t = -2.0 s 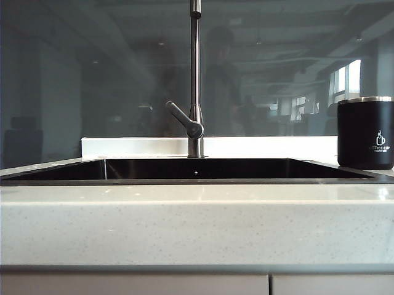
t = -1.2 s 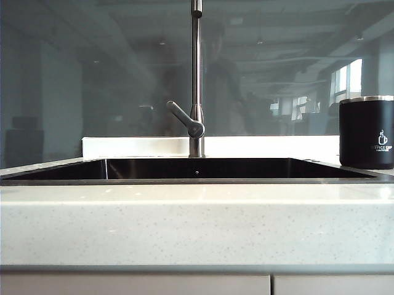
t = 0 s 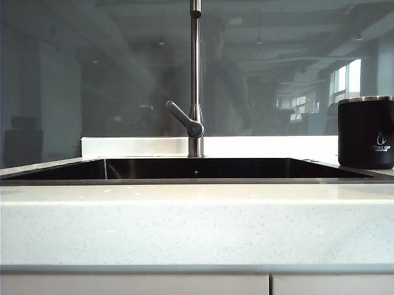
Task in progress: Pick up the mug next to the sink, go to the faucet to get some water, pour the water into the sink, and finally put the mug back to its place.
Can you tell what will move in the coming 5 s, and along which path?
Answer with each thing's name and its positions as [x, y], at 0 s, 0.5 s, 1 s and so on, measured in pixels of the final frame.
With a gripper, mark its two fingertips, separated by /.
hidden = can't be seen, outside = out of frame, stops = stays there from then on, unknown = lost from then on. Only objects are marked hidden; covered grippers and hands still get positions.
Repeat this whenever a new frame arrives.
black mug with steel rim: [368, 133] [370, 132] [370, 125] [285, 36] [224, 33] [202, 55] [200, 43] [199, 38] stops
robot's left gripper: outside outside outside outside [105, 86]/[107, 85] [135, 117]/[146, 102] [162, 113]/[171, 99] [167, 100]/[176, 85] [170, 101]/[177, 85] [172, 102]/[177, 86] [174, 106]/[177, 88]
robot's right gripper: outside outside outside [316, 52]/[318, 54] [255, 44]/[257, 45] [234, 64]/[236, 65] [230, 48]/[232, 49] [230, 45]/[232, 46] stops

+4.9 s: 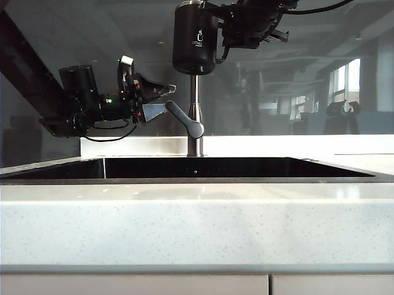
black mug with steel rim: [196, 37] [196, 37] [196, 38] [196, 39] [196, 40] [196, 41] [196, 43] [196, 44] [196, 44] [211, 48] [235, 57]
robot's left gripper: [174, 105]/[177, 88] [176, 107]/[177, 88] [175, 104]/[178, 89] [172, 106]/[179, 95] [168, 117]/[179, 106] [166, 116]/[178, 106] [164, 116]/[177, 106] [162, 115]/[176, 105] [155, 115]/[172, 105] [158, 113]/[168, 99] [157, 113]/[166, 99]
robot's right gripper: [228, 45]/[229, 46] [228, 45]/[229, 46] [228, 45]/[229, 46] [228, 45]/[229, 46] [228, 46]/[229, 47] [227, 47]/[229, 47] [227, 48]/[229, 49] [227, 49]/[229, 50] [227, 49]/[229, 49] [228, 55]/[230, 55] [250, 37]/[251, 35]

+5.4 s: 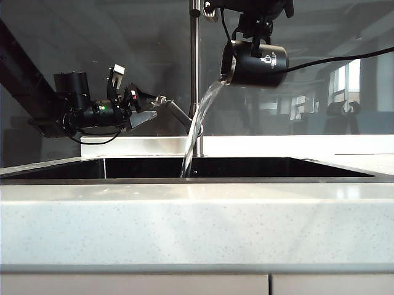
black mug with steel rim: [254, 63] [254, 60] [252, 60] [242, 63] [255, 66] [318, 86] [357, 107] [358, 115] [361, 126] [362, 131] [361, 132]
robot's right gripper: [247, 36]/[247, 34] [240, 32]/[240, 30] [240, 32]/[239, 30] [249, 36]/[250, 34] [272, 60]/[274, 60] [360, 86]/[363, 87] outside outside outside outside outside

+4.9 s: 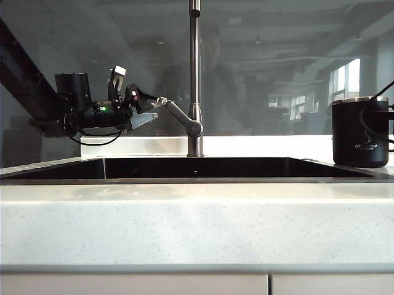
robot's left gripper: [158, 114]/[167, 100] [158, 114]/[167, 100] [158, 115]/[167, 99] [159, 100]/[160, 97] [148, 53]/[148, 51] [131, 26]/[132, 25] [99, 8]/[100, 7] outside outside outside outside

